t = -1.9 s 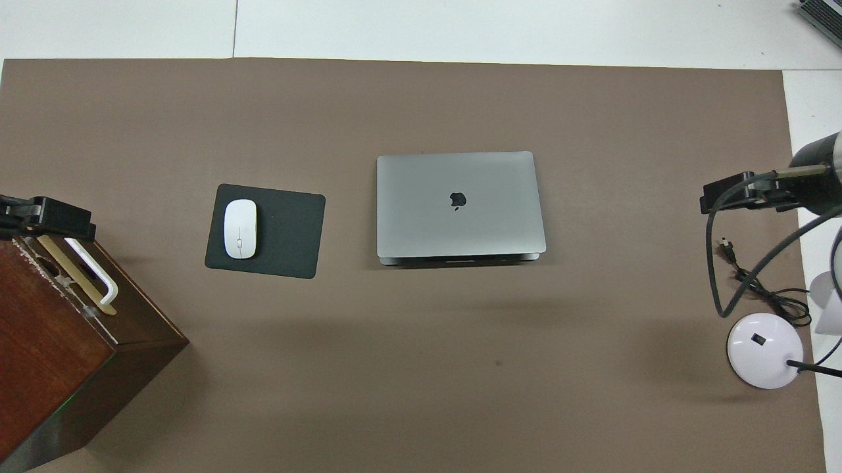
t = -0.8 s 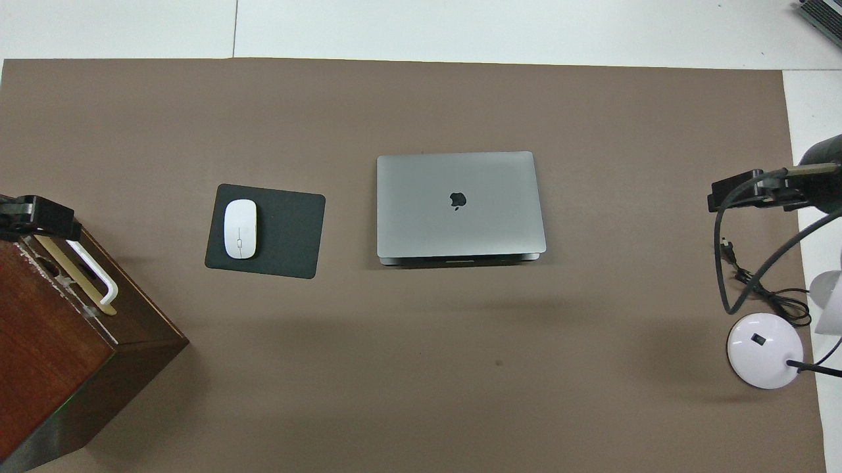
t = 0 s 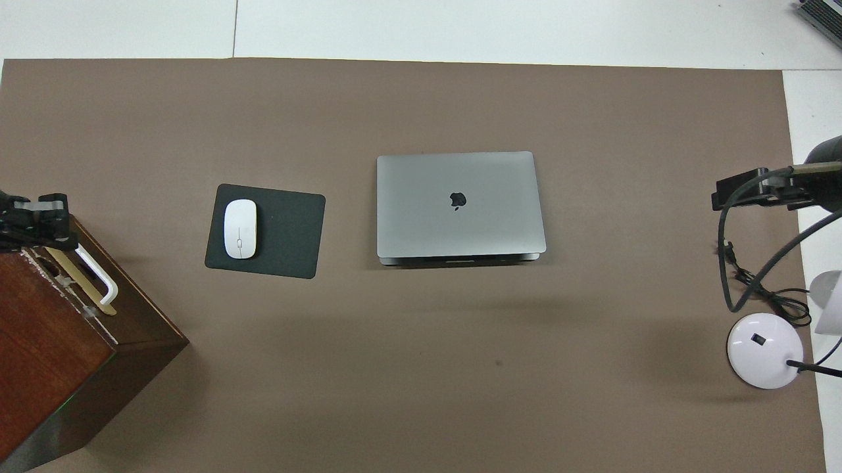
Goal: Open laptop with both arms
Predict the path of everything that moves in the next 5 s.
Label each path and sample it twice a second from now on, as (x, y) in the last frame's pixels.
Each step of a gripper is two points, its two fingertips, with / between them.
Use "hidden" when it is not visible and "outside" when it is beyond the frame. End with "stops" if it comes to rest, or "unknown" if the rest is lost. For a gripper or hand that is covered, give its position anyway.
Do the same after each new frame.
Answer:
robot's left gripper: (95, 255)/(94, 255) (163, 268)/(162, 269) (215, 251)/(215, 252) (246, 250)/(246, 251) (295, 253)/(295, 254) (336, 266)/(337, 266) (356, 272)/(357, 272) (371, 271)/(371, 272) (382, 268)/(382, 268) (384, 259)/(384, 259) (385, 250)/(385, 251)
robot's right gripper: (788, 200)/(717, 201) (786, 200)/(715, 201) (786, 200)/(714, 201) (785, 200)/(714, 201) (785, 200)/(714, 201) (755, 200)/(684, 206) (671, 194)/(605, 220) (634, 187)/(589, 241) (582, 188)/(555, 248) (538, 208)/(522, 266) (508, 208)/(498, 263)

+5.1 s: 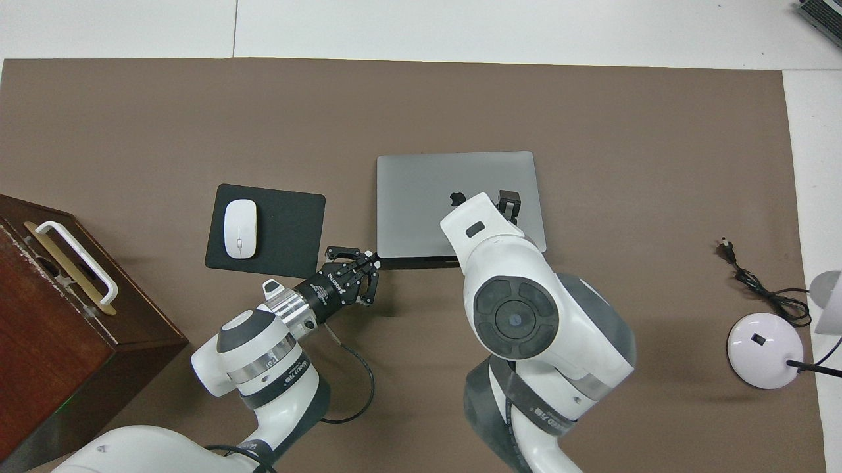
robot's right gripper: (503, 208)/(493, 262) (490, 215)/(475, 264) (472, 225)/(459, 271) (466, 231)/(457, 276) (468, 225)/(458, 270) (476, 216)/(464, 260) (474, 209)/(462, 253) (473, 205)/(460, 250) (473, 200)/(460, 246) (474, 188)/(460, 235) (474, 184)/(460, 231)

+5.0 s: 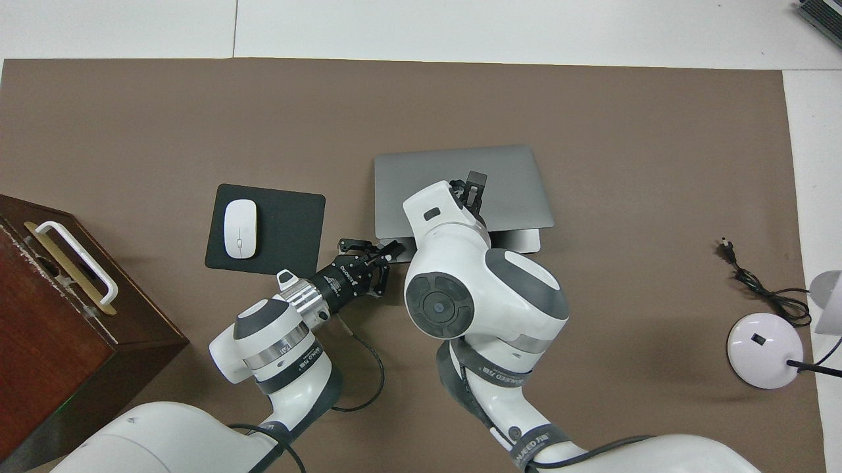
robot's right gripper: (474, 185)/(460, 232) (474, 178)/(461, 225) (475, 167)/(462, 216) (476, 160)/(463, 209) (478, 150)/(465, 199) (479, 140)/(465, 191) (479, 130)/(465, 181) (480, 118)/(466, 170) (482, 107)/(466, 159) (483, 90)/(469, 144) (488, 83)/(473, 137)

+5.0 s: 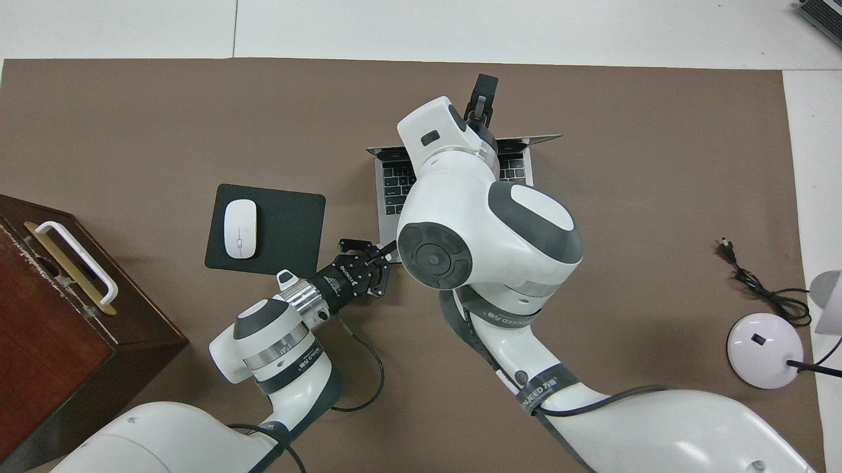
robot's left gripper: (396, 240)/(396, 241) (396, 240)/(396, 241) (396, 240)/(396, 241) (396, 240)/(396, 241) (396, 240)/(396, 241) (396, 240)/(396, 241) (395, 239)/(395, 240) (371, 217)/(372, 217) (361, 180)/(361, 181) (342, 169)/(342, 170) (291, 135)/(291, 136)
robot's right gripper: (488, 84)/(473, 138) (489, 72)/(473, 126) (490, 61)/(475, 116) (492, 58)/(478, 113) (499, 56)/(483, 112) (525, 69)/(495, 125) (539, 85)/(503, 140) (584, 98)/(534, 149) (653, 105)/(590, 150) (724, 117)/(652, 150) (738, 135)/(662, 153)

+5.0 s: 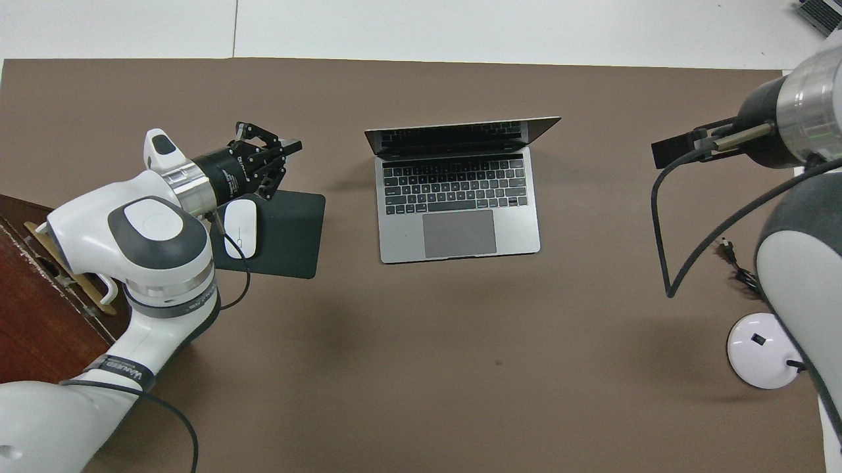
robot's left gripper: (285, 131)/(285, 131) (226, 96)/(226, 96) (172, 117)/(172, 117) (138, 155)/(137, 155) (81, 214)/(81, 214) (52, 283)/(41, 288) (63, 252)/outside (93, 207)/(25, 233) (103, 212)/(35, 227) (112, 208)/(44, 221) (110, 204)/(41, 217)
robot's right gripper: (739, 136)/(662, 153) (778, 166)/(701, 168) (794, 182)/(718, 178) (798, 195)/(722, 191) (778, 198)/(706, 193) (797, 189)/(725, 181) (803, 186)/(731, 178) (803, 186)/(731, 178) (803, 187)/(731, 178) (800, 187)/(728, 179) (792, 187)/(721, 180)

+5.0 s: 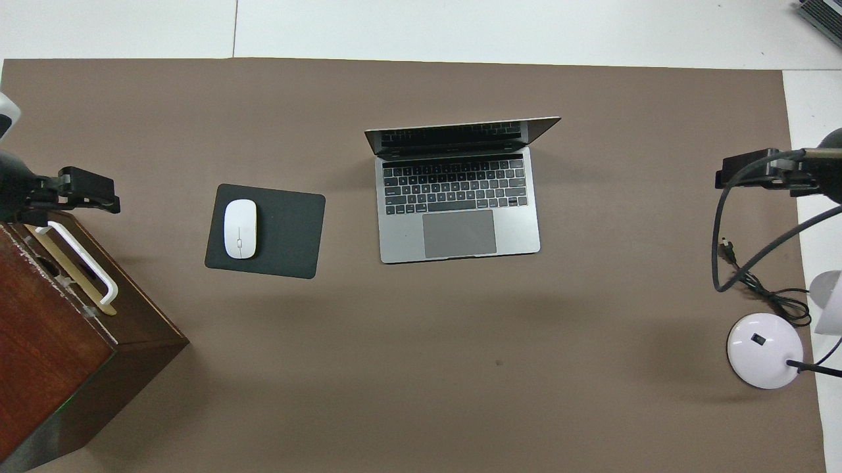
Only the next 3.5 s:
robot's left gripper: (109, 203)/(39, 216) (110, 204)/(39, 216) (109, 203)/(38, 216) (112, 201)/(41, 213) (119, 195)/(46, 203) (126, 196)/(52, 203) (119, 194)/(45, 202) (109, 194)/(33, 201)

